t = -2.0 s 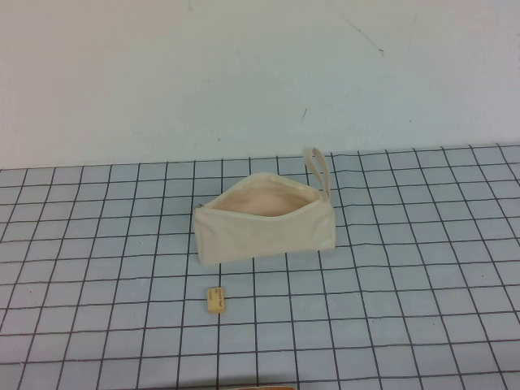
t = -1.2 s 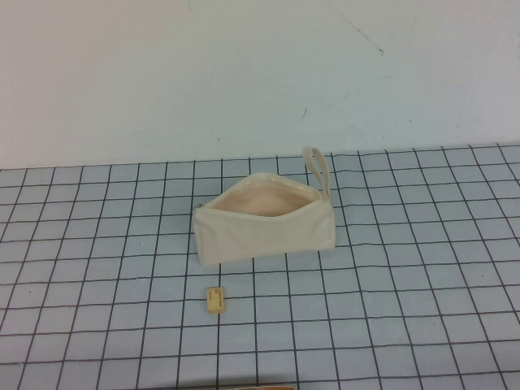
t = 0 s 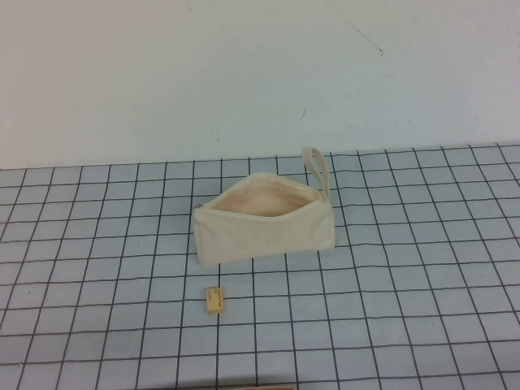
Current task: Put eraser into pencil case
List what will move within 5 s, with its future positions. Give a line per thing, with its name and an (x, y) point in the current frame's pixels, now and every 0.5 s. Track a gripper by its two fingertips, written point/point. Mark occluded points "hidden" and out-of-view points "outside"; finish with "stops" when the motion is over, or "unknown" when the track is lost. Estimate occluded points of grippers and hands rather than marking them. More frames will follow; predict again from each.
small yellow eraser: (215, 300) (215, 300) (215, 300) (215, 300) (214, 300) (209, 300) (205, 302) (206, 300) hidden hidden hidden
robot's left gripper: outside outside (38, 274)/(38, 274) (186, 285)/(186, 285) (202, 277)/(227, 281) (191, 284)/(224, 288) (194, 291)/(212, 292) (197, 294)/(211, 297) (237, 161)/(252, 163) (230, 159)/(250, 163) outside

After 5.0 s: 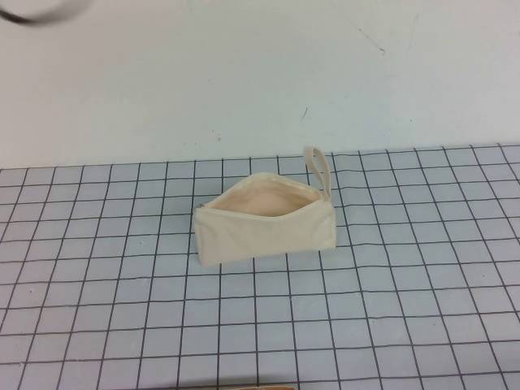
robot's left gripper: outside outside (68, 246)/(68, 246) (78, 279)/(78, 279) outside outside outside outside stops

